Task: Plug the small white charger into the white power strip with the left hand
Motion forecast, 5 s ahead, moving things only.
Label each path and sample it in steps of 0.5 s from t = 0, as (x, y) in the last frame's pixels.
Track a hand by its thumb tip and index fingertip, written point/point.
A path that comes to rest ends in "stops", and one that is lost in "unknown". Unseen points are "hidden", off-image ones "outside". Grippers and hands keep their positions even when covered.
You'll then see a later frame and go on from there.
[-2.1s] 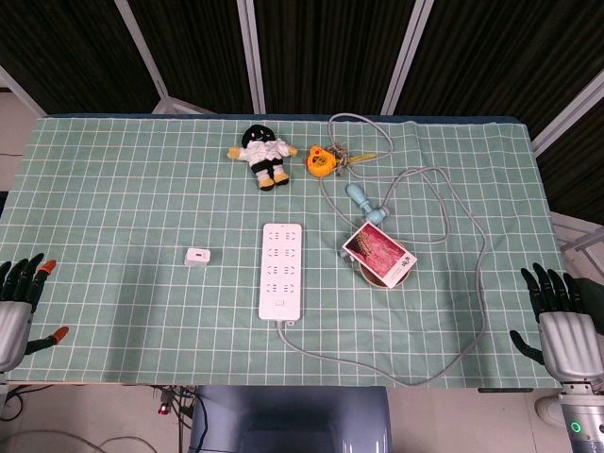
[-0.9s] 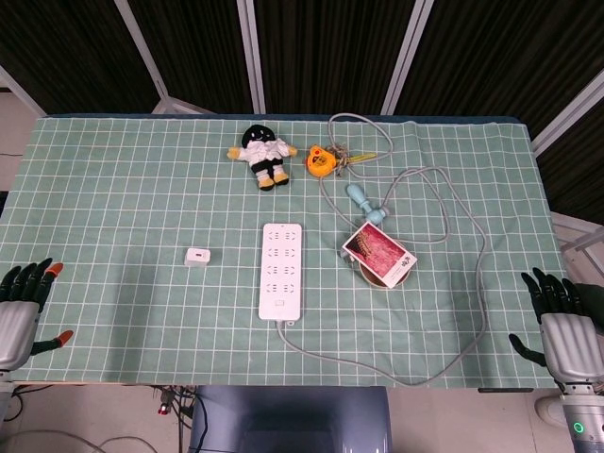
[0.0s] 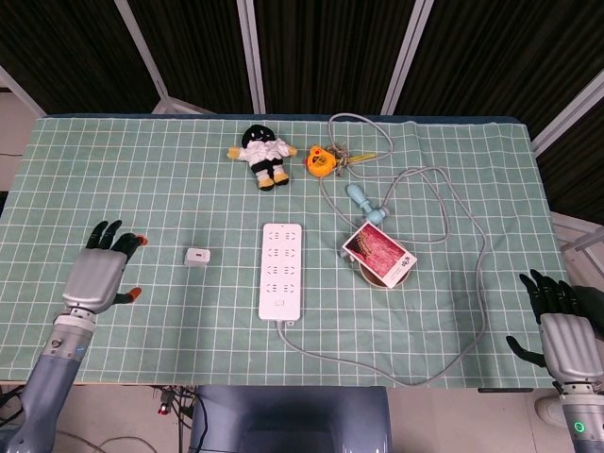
small white charger: (197, 257) (197, 257) (197, 257) (197, 257) (197, 257) (197, 257) (201, 254) (220, 242) (248, 241) (267, 242) (276, 244)
left robot hand: (140, 290)/(145, 241) (174, 283)/(183, 238) (190, 281)/(200, 239) (196, 277)/(205, 240) (199, 275)/(207, 242) (201, 273)/(208, 244) (206, 266)/(210, 243) (225, 252)/(227, 232) (253, 250)/(255, 231) (272, 250)/(274, 232) (282, 253)/(284, 234)

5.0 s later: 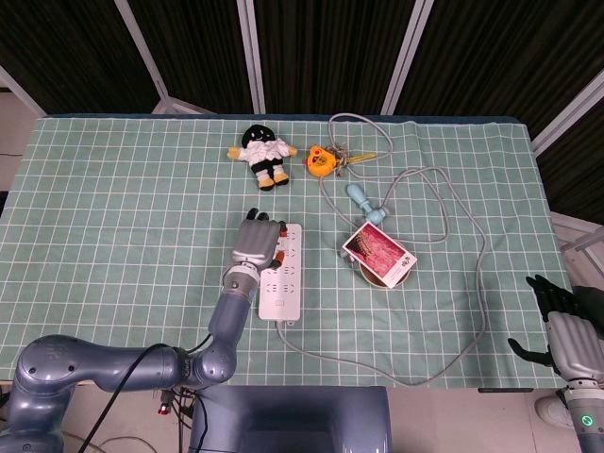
small white charger: (276, 244) (283, 245) (284, 246) (283, 248) (282, 249) (279, 252) (274, 258) (274, 259) hidden hidden hidden
white power strip: (281, 272) (281, 272) (281, 272) (280, 274) (279, 275) (277, 277) (274, 282) stops
left robot hand: (281, 253)/(284, 234) (288, 253)/(290, 235) (289, 254)/(292, 237) (288, 256)/(291, 239) (286, 257)/(289, 240) (280, 264)/(285, 234) (277, 266)/(282, 224) (304, 241)/(298, 233) (324, 259)/(303, 260) (316, 261)/(296, 261) (313, 261)/(294, 262)

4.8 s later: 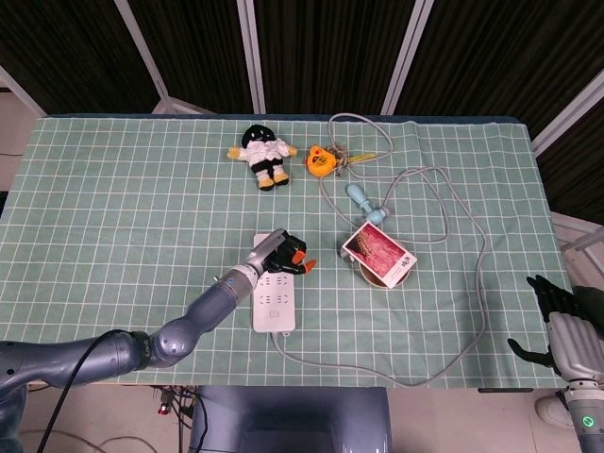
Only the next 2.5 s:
left robot hand: (314, 260)/(294, 261) (311, 263)/(293, 263) (311, 260)/(291, 261) (307, 261)/(288, 262) (296, 258)/(283, 254) (261, 258)/(265, 234)

